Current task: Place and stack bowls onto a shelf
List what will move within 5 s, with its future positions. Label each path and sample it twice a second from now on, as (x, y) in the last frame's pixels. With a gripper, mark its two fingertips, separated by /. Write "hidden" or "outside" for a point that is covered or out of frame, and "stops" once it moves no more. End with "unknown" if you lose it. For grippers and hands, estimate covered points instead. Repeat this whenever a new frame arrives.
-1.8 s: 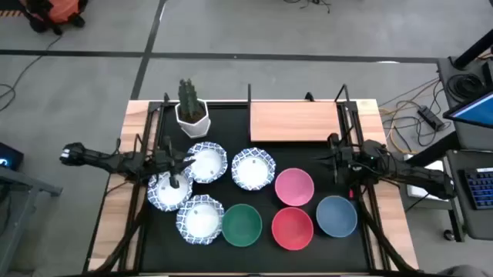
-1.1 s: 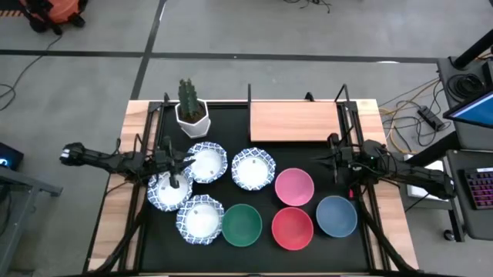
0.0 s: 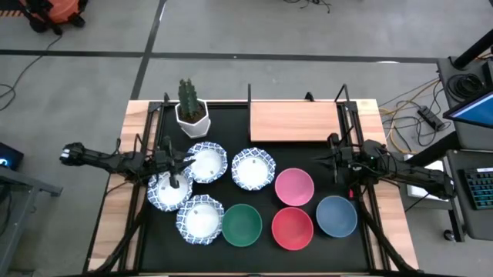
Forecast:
left gripper: (195, 154)/(196, 160) (194, 153)/(196, 159) (190, 149)/(191, 154) (185, 143)/(186, 148) (202, 155)/(201, 159) (219, 172)/(219, 178) (229, 197)/(226, 204) (233, 209)/(224, 216) (232, 212)/(224, 218) stops
right gripper: (313, 158)/(313, 162) (313, 158)/(313, 162) (315, 154)/(315, 157) (317, 148)/(317, 152) (326, 143)/(326, 146) (326, 141)/(326, 144) (318, 147)/(318, 150) (315, 150)/(315, 153) stops

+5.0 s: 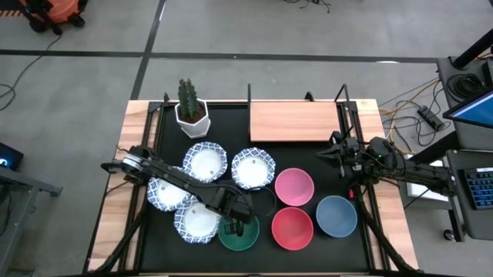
green bowl: (238, 230) (259, 199) (281, 127) (278, 114) (276, 115) (274, 116) stops
left gripper: (230, 215)/(227, 217) (250, 184)/(248, 187) (268, 116)/(268, 120) (265, 104)/(265, 108) (263, 105)/(263, 109) (262, 107)/(262, 111) (260, 109)/(262, 113) (260, 117)/(260, 121) (260, 127)/(258, 133) stops

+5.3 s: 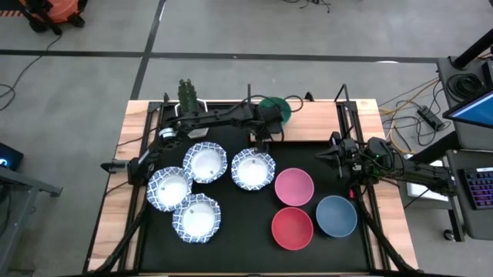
left gripper: (266, 123)/(260, 131) (258, 161)/(255, 175) (238, 183)/(233, 195) (220, 173)/(225, 189) (211, 168)/(220, 186) (208, 167)/(218, 185) (204, 167)/(216, 185) (201, 168)/(214, 188) (197, 172)/(212, 193) stops
right gripper: (314, 154)/(314, 157) (314, 154)/(314, 157) (314, 154)/(314, 157) (320, 154)/(321, 157) (313, 155)/(314, 159) (296, 157)/(298, 161) (278, 162)/(279, 170) (257, 173)/(260, 185) (255, 175)/(259, 190) (256, 178)/(259, 192) (262, 176)/(265, 187)

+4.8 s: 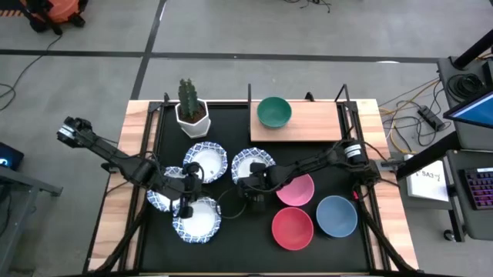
blue and white patterned dish: (253, 168) (264, 159) (275, 150) (300, 132) (312, 124) (315, 123) (317, 120) stops
left gripper: (197, 172)/(211, 193) (197, 172)/(211, 193) (197, 172)/(211, 193) (197, 172)/(211, 193) (197, 172)/(211, 193) (197, 172)/(211, 193) (198, 171)/(213, 192) (198, 171)/(213, 192) (199, 168)/(213, 189) (201, 166)/(214, 185) (206, 167)/(221, 185)
right gripper: (257, 180)/(260, 192) (270, 170)/(272, 179) (283, 161)/(284, 167) (307, 143)/(308, 147) (315, 136)/(316, 140) (319, 134)/(319, 138) (320, 129)/(320, 136) (323, 125)/(320, 136) (307, 138)/(306, 151) (288, 170)/(287, 177) (290, 170)/(291, 177)

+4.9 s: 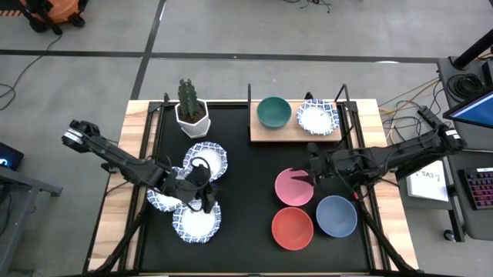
blue and white patterned dish: (205, 162) (205, 162) (205, 162) (205, 162) (205, 162) (212, 164) (241, 168) (269, 147) (283, 123) (296, 107) (307, 106)
left gripper: (205, 167)/(220, 187) (209, 165)/(225, 179) (204, 163)/(221, 175) (203, 164)/(218, 175) (202, 166)/(215, 174) (206, 171)/(211, 174) (225, 175)/(228, 178) (255, 164)/(257, 167) (273, 140)/(275, 143) (290, 123)/(292, 125) (303, 117)/(305, 120)
right gripper: (290, 170)/(291, 178) (291, 168)/(292, 176) (292, 170)/(293, 177) (292, 170)/(293, 177) (292, 170)/(293, 177) (293, 171)/(295, 178) (304, 178)/(307, 187) (321, 186)/(328, 199) (323, 199)/(328, 208) (324, 207)/(329, 213) (324, 207)/(328, 214)

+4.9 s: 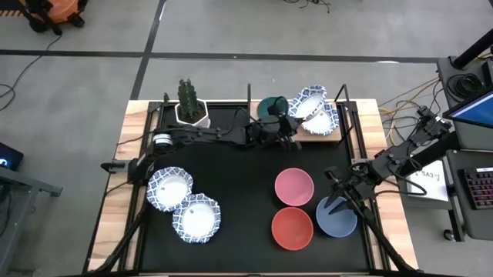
blue and white patterned dish: (307, 105) (310, 109) (312, 113) (314, 115) (315, 117) (314, 120) (311, 130) (307, 152) (306, 157) stops
left gripper: (303, 118)/(304, 120) (304, 116)/(306, 120) (304, 114)/(308, 120) (303, 112)/(308, 122) (302, 110)/(308, 122) (302, 107)/(310, 117) (297, 104)/(310, 110) (299, 104)/(309, 111) (293, 119)/(301, 127) (286, 137)/(291, 147) (285, 140)/(290, 151)

